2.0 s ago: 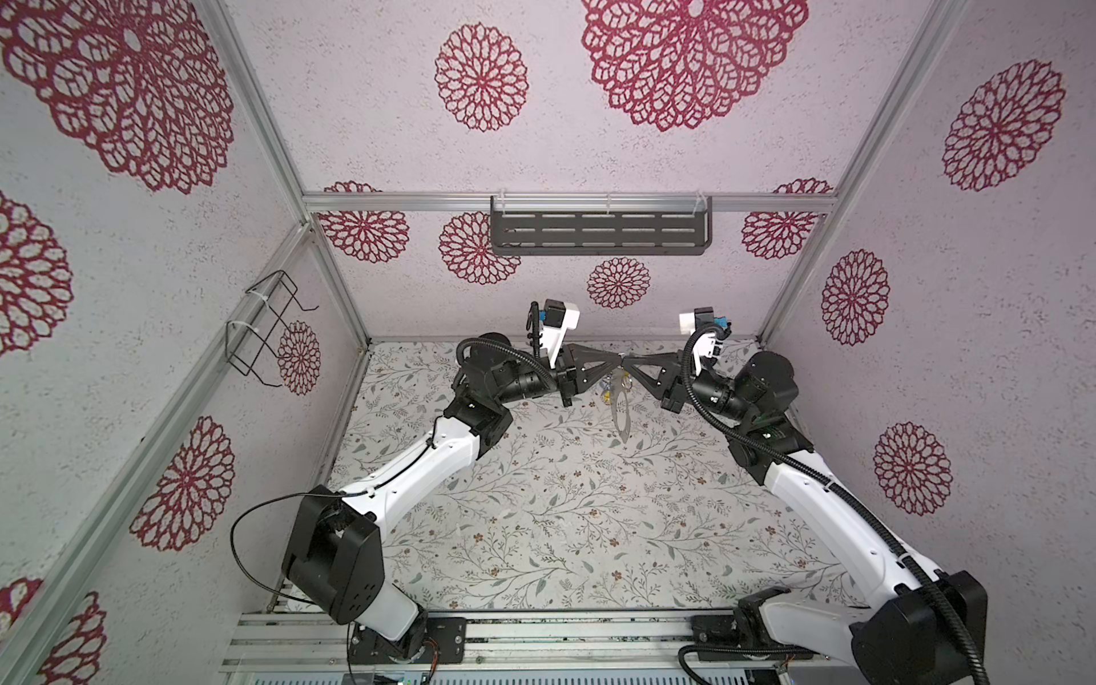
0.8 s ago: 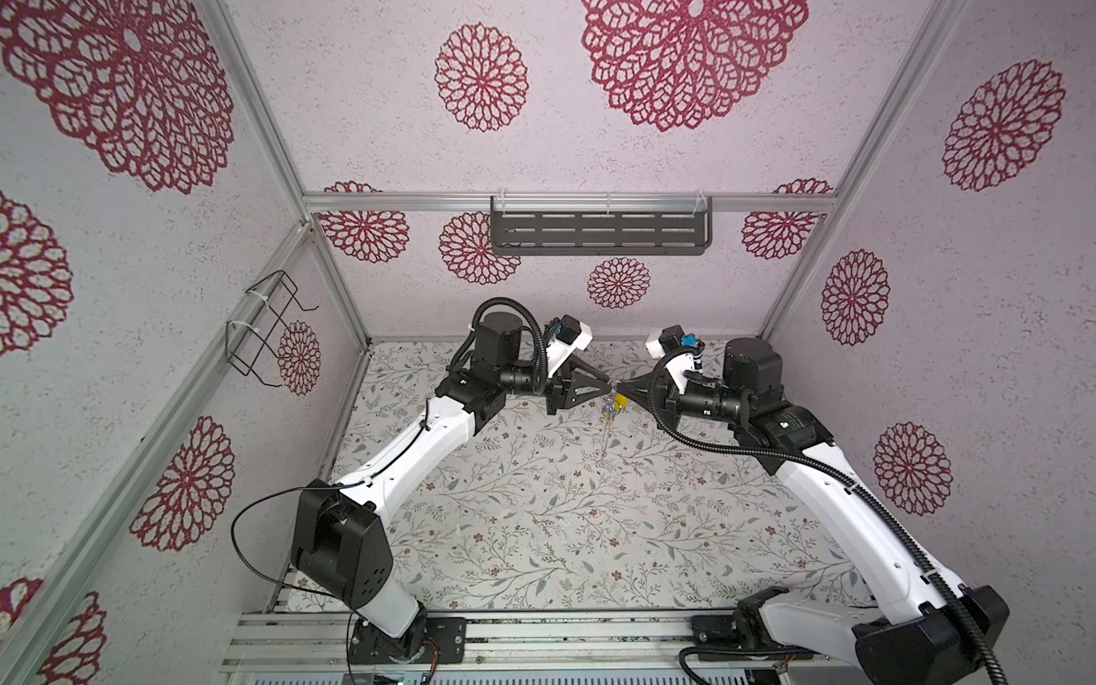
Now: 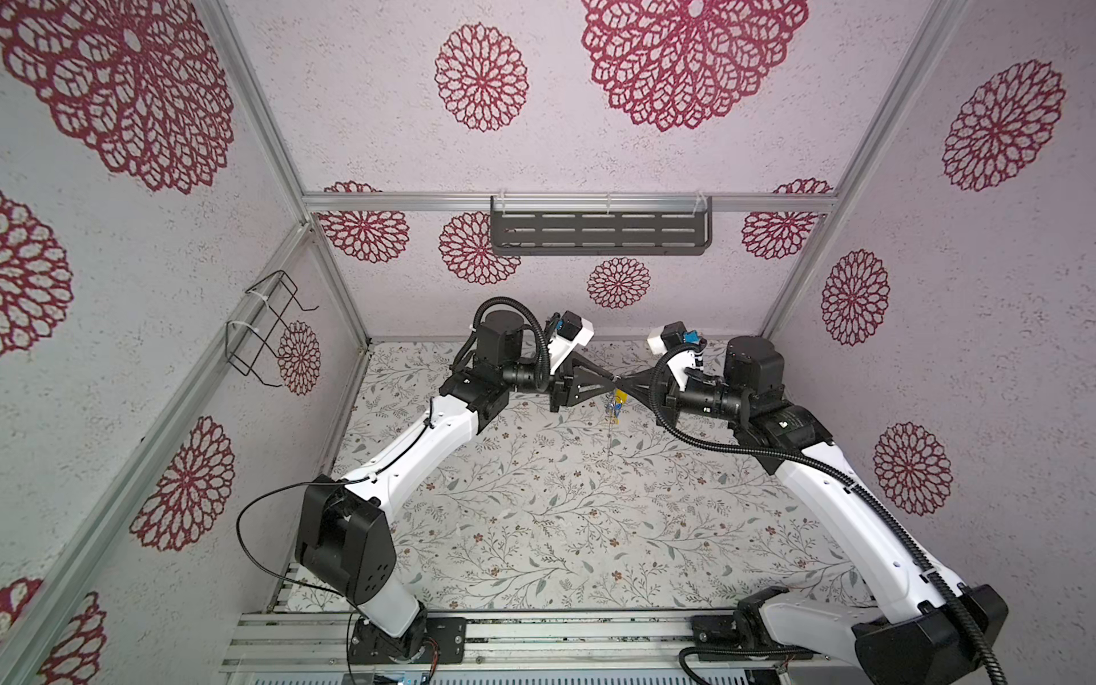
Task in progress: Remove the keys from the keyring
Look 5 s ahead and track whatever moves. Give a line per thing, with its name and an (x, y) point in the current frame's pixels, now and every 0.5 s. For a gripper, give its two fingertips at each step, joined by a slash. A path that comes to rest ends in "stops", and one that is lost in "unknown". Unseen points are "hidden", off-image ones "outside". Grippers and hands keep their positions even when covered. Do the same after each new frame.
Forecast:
robot's left gripper: (613, 379)/(614, 387) (614, 384)/(614, 385) (614, 378)/(614, 378) (615, 368)/(616, 368) (616, 367)/(616, 368) (616, 367)/(616, 367) (614, 373)/(614, 373) (619, 372)/(620, 372) (619, 380)/(619, 381) (616, 382)/(617, 382) (628, 367)/(628, 368)
robot's right gripper: (618, 383)/(618, 382) (617, 383)/(617, 382) (619, 382)/(628, 370) (632, 383)/(645, 369) (619, 374)/(631, 360) (625, 369)/(626, 368) (634, 375)/(634, 374) (629, 363)/(629, 362) (629, 370)/(630, 370) (623, 380)/(624, 380) (623, 378)/(623, 378)

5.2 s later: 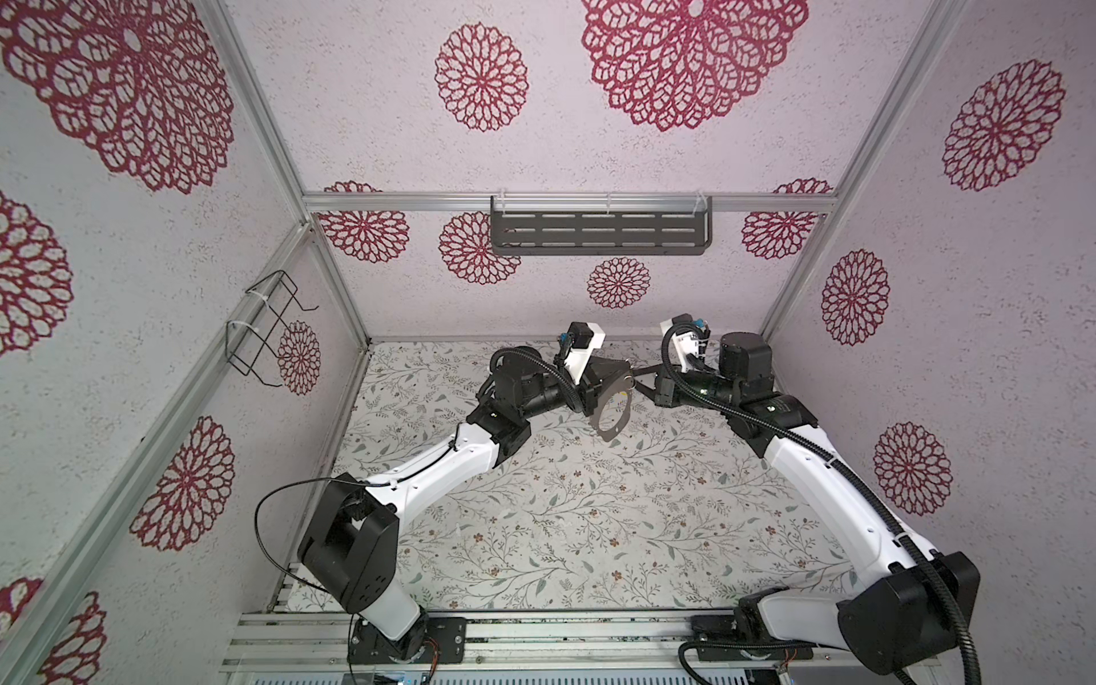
keyring with grey loop and yellow and blue keys: (611, 404) (632, 399) (634, 399) (635, 397) (632, 392) (634, 386) (649, 375) stops
robot's left gripper: (629, 366)/(629, 366) (634, 361)/(635, 362) (636, 360)/(637, 361) (641, 356)/(641, 357) (650, 342)/(650, 343) (646, 333)/(646, 334) stops
robot's right gripper: (626, 377)/(626, 377) (648, 370)/(649, 370) (654, 365)/(655, 365) (654, 362)/(655, 362) (645, 356)/(646, 356) (636, 353)/(637, 352) (661, 356)/(671, 353) (668, 331)/(670, 329) (654, 335)/(655, 333) (647, 339)/(647, 338) (645, 338)/(645, 338)

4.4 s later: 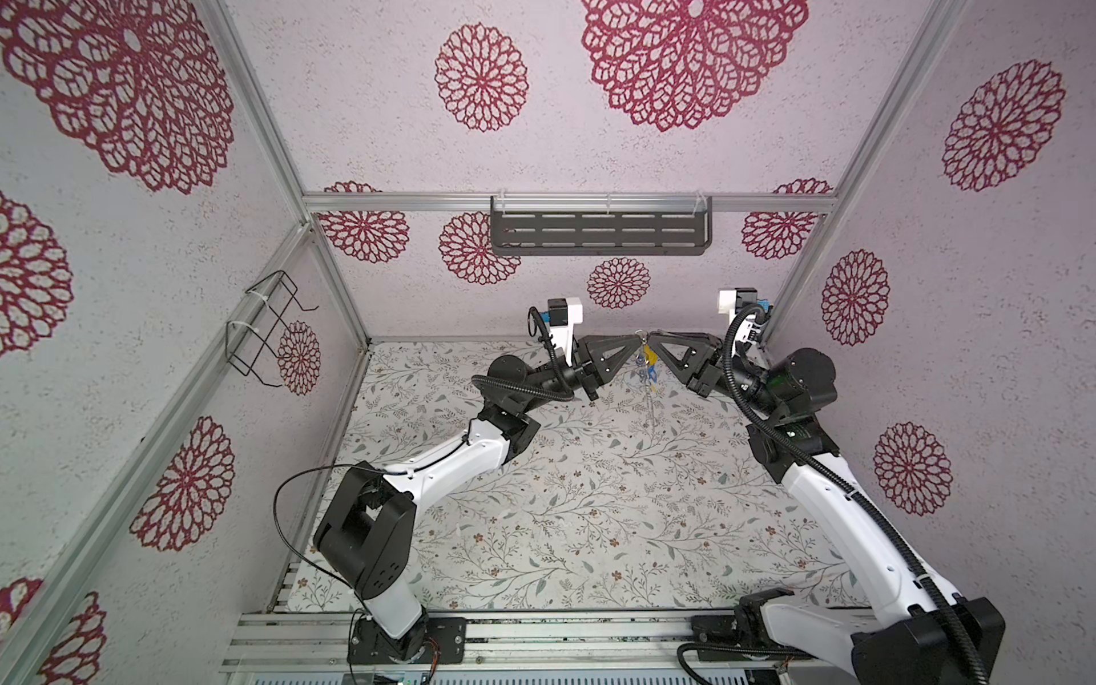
keyring with grey loop and yellow and blue keys: (647, 375) (643, 376) (639, 377) (635, 378) (633, 378) (636, 378) (633, 380) (627, 385) (622, 398) (619, 412) (616, 416)
robot's left gripper: (638, 339)/(638, 339) (639, 336)/(640, 337) (639, 336)/(639, 337) (639, 336)/(639, 337) (639, 336)/(639, 337) (639, 337)/(639, 337) (639, 337)/(640, 337) (638, 337)/(638, 337) (605, 346)/(612, 361) (613, 374)/(616, 387) (617, 375)/(620, 388)
robot's right gripper: (649, 338)/(649, 336) (645, 339)/(645, 338) (650, 340)/(651, 337) (650, 337)/(652, 333) (653, 328)/(652, 325) (650, 332)/(650, 329) (646, 333)/(646, 332) (644, 333)/(644, 333) (644, 362)/(644, 361) (630, 381)/(631, 381) (628, 379)/(628, 378)

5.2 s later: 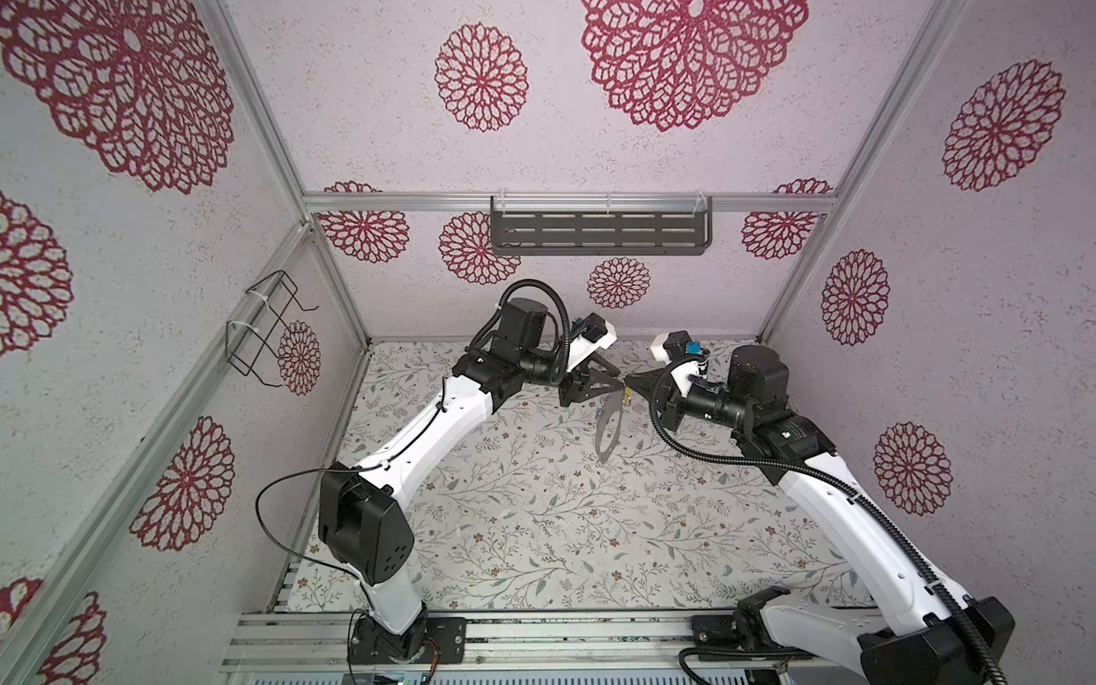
keyring with grey loop and yellow and blue keys: (610, 421) (622, 413) (627, 404) (625, 408) (623, 409) (624, 404) (613, 394) (607, 388) (621, 393) (628, 395) (630, 394)
robot's left gripper: (620, 375)/(622, 387) (623, 378)/(624, 384) (626, 377)/(627, 378) (629, 369)/(629, 369) (630, 368)/(630, 368) (630, 362)/(630, 362) (637, 355)/(637, 355) stops
robot's right gripper: (626, 380)/(626, 380) (626, 380)/(626, 379) (655, 363)/(665, 356) (643, 377)/(654, 366) (630, 376)/(638, 367) (640, 374)/(641, 373) (627, 375)/(627, 374) (626, 368)/(627, 367) (660, 364)/(669, 359) (658, 344)/(665, 336) (651, 349)/(654, 345)

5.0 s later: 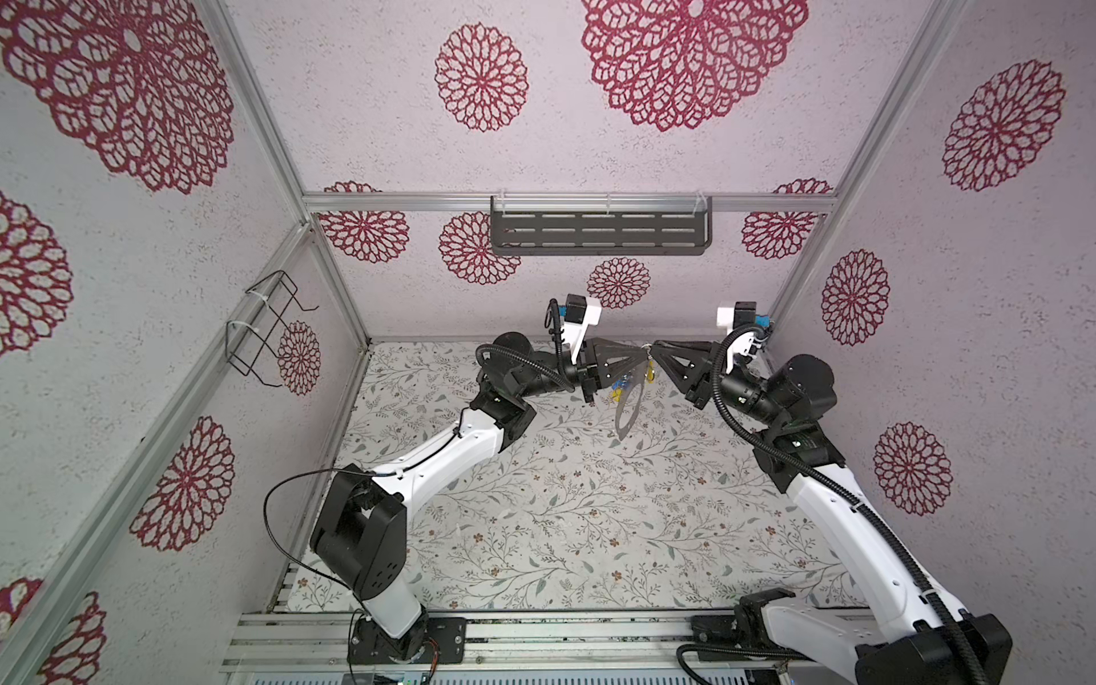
keyring with grey loop and yellow and blue keys: (630, 394) (638, 390) (640, 389) (632, 402) (625, 420) (616, 413) (618, 425) (618, 421) (613, 424) (607, 426) (614, 409)
robot's left gripper: (645, 353)/(645, 353) (644, 350)/(644, 350) (642, 347)/(642, 347) (627, 349)/(632, 361) (606, 378)/(609, 394) (616, 387)/(619, 402) (622, 390)/(622, 394) (622, 393)/(623, 400) (620, 396)/(620, 397) (618, 393)/(618, 393) (620, 385)/(620, 385)
robot's right gripper: (651, 349)/(653, 345) (650, 347)/(652, 343) (645, 346)/(645, 344) (638, 354)/(638, 353) (627, 394)/(628, 393) (621, 396)/(621, 395) (621, 397)/(621, 397) (621, 395)/(621, 395) (622, 395)/(622, 394) (621, 394)/(622, 393) (619, 391)/(623, 384)

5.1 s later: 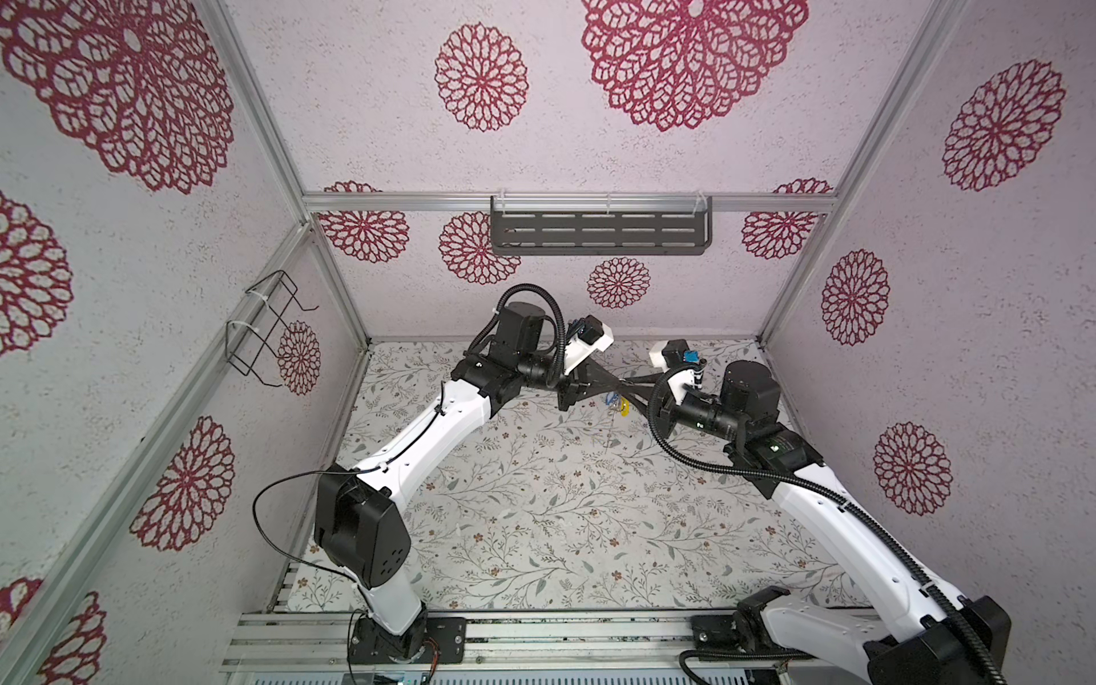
robot's left gripper: (620, 384)/(620, 385) (619, 385)/(619, 385) (620, 381)/(620, 382) (626, 365)/(626, 366) (628, 363)/(629, 364) (628, 362)/(628, 363) (630, 364)/(630, 364) (628, 364)/(628, 364) stops
robot's right gripper: (618, 390)/(623, 384) (619, 393)/(623, 387) (624, 395)/(625, 394) (621, 383)/(622, 382) (621, 380)/(622, 380) (658, 379)/(669, 372) (639, 373)/(651, 359) (654, 361)/(664, 348) (642, 357)/(646, 348) (636, 359)/(637, 356) (632, 362)/(632, 362)

